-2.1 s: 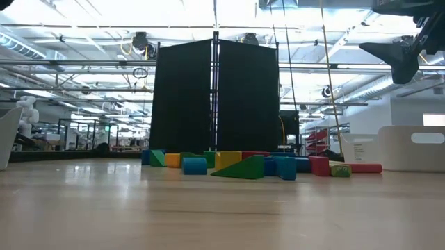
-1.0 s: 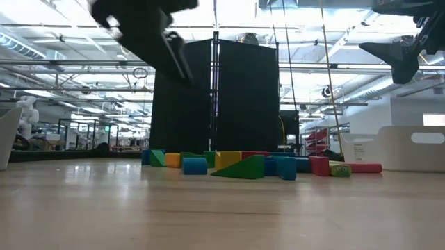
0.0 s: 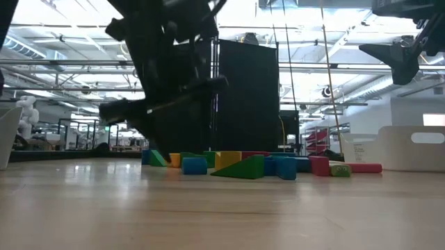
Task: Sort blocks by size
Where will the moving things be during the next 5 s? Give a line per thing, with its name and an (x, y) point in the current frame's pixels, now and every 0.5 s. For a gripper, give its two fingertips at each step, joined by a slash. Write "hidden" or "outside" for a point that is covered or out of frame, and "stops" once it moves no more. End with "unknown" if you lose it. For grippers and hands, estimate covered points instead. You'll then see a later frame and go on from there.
robot's left gripper: (206, 137)/(169, 150) (209, 148)/(171, 161) (202, 151)/(180, 158) (211, 148)/(206, 150) (251, 91)/(251, 91) (224, 74)/(224, 74) (205, 67)/(204, 67) (204, 61)/(203, 61) (200, 59)/(200, 58) (191, 56)/(190, 55) (192, 55)/(191, 54)
robot's right gripper: (373, 13)/(361, 45) (373, 14)/(361, 46) (372, 16)/(360, 47) (372, 17)/(360, 48) (406, 6)/(386, 54) outside outside outside outside outside outside

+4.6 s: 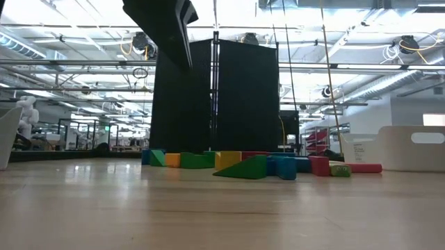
blue half-round block: hidden hidden hidden hidden hidden (235, 178) (234, 178) (233, 178) (228, 175) (206, 158) hidden
robot's left gripper: (190, 55)/(189, 54) (192, 55)/(191, 54) (189, 54)/(188, 53) (189, 54)/(189, 53) (189, 54)/(189, 53) (189, 54)/(189, 53) (212, 41)/(213, 37) (217, 114)/(222, 103) (229, 158)/(237, 161) (225, 158)/(227, 159) (89, 17)/(86, 8)
robot's right gripper: outside outside outside outside outside (281, 155)/(281, 155) (368, 32)/(368, 32) outside outside stops

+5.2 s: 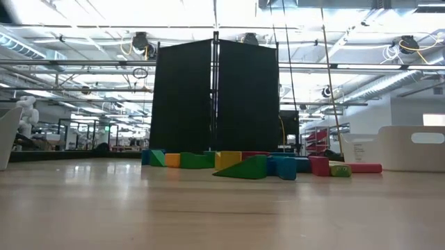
long green wedge block: (247, 169) (247, 169) (247, 169) (247, 169) (248, 168) (250, 168) (251, 167) (250, 167) (241, 162) (214, 141) hidden
robot's left gripper: outside outside outside (213, 62)/(223, 46) (239, 121)/(237, 114) (245, 150)/(247, 149) (251, 145)/(249, 145) (250, 155)/(247, 153) (249, 172)/(248, 171) (188, 106)/(187, 96) outside
robot's right gripper: outside outside outside outside outside outside outside outside outside (416, 1)/(416, 1) outside

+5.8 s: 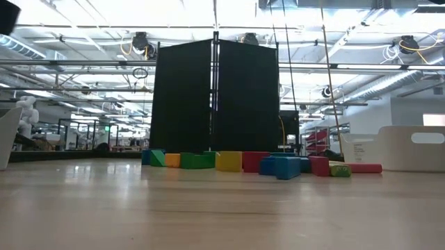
small blue block: (148, 158) (148, 158) (148, 158) (148, 158) (145, 159) (142, 160) (133, 134) (127, 119) hidden hidden hidden
small dark blue block: (159, 156) (159, 156) (159, 156) (159, 156) (163, 156) (168, 156) stops
orange block: (173, 160) (173, 160) (173, 160) (173, 160) (174, 160) (174, 160) (179, 160) stops
robot's left gripper: outside (106, 89)/(135, 85) (128, 131)/(153, 127) (131, 146)/(156, 140) (134, 152)/(160, 145) (132, 160)/(152, 157) (144, 152)/(154, 150) (57, 82)/(65, 75) outside (54, 70)/(78, 52) (154, 86)/(168, 80)
robot's right gripper: outside outside outside outside outside outside outside outside outside outside (401, 1)/(401, 1)

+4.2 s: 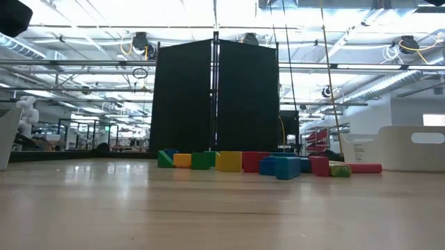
small dark blue block: (171, 156) (171, 156) (171, 156) (171, 156) (171, 155) (103, 108) hidden hidden hidden hidden hidden
robot's left gripper: outside (107, 71)/(128, 61) (162, 108)/(172, 107) (168, 139)/(176, 143) (170, 151)/(173, 153) (133, 97)/(136, 93) outside outside (130, 73)/(143, 69) (159, 122)/(165, 129) (162, 151)/(166, 155)
robot's right gripper: outside (401, 1)/(401, 1) (401, 2)/(401, 2) (402, 9)/(402, 9) (406, 15)/(406, 15) (404, 15)/(404, 15) (404, 13)/(404, 13) (401, 10)/(401, 10) (401, 10)/(401, 10) (401, 13)/(401, 13) (403, 18)/(403, 18)

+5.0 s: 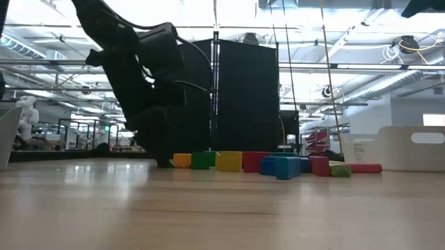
green triangular block: (164, 160) (159, 161) (152, 162) (150, 162) (150, 162) (150, 162) (141, 124) (127, 67) hidden hidden hidden
robot's left gripper: (162, 151)/(166, 155) (166, 152)/(167, 152) (171, 117)/(171, 117) (151, 129)/(152, 127) (149, 134)/(152, 133) (155, 155)/(155, 158) (154, 144)/(156, 143) (42, 48)/(43, 39) outside outside (166, 79)/(182, 74)
robot's right gripper: (403, 18)/(403, 18) (403, 22)/(403, 22) (402, 19)/(402, 19) (402, 14)/(401, 14) (399, 11)/(397, 16) (400, 15)/(398, 19) (400, 17)/(398, 21) (399, 15)/(397, 19) (399, 14)/(397, 18) (399, 13)/(397, 17) (392, 10)/(390, 14)

